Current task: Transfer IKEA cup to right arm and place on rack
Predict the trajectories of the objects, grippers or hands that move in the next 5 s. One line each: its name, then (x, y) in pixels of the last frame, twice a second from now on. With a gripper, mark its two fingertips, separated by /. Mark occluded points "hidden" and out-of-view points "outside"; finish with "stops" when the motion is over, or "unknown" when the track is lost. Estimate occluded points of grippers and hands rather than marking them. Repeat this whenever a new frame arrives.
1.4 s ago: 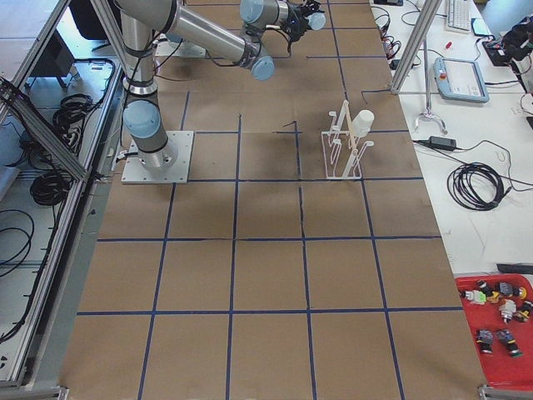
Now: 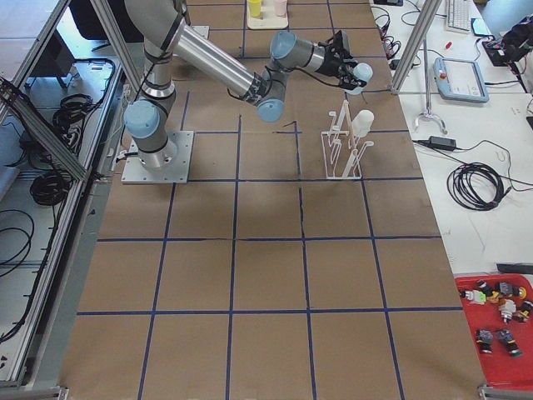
light blue cup: (359, 78) (381, 108) (381, 120) (377, 128) (374, 137) (367, 149) stops
robot's right gripper: (364, 71)/(367, 86) (386, 101)/(389, 114) (393, 115)/(397, 128) (385, 124)/(388, 138) (379, 129)/(382, 142) (376, 126)/(380, 144) (380, 116)/(384, 135) (373, 105)/(377, 124) (350, 96)/(354, 115) (317, 91)/(318, 110) (299, 85)/(299, 102)

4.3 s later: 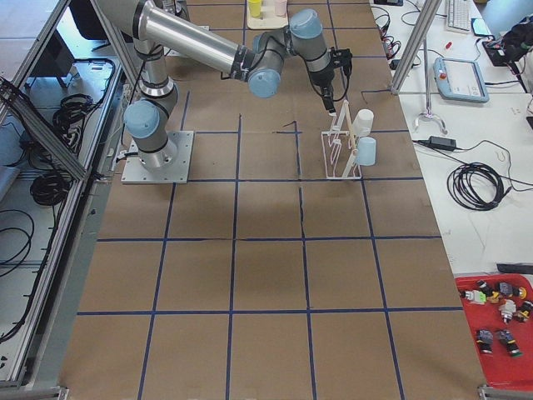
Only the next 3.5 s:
robot's right gripper: (332, 93)/(334, 111) (303, 91)/(303, 108) (299, 74)/(299, 90) (294, 57)/(295, 71) (291, 53)/(293, 68) (290, 52)/(290, 68) stops

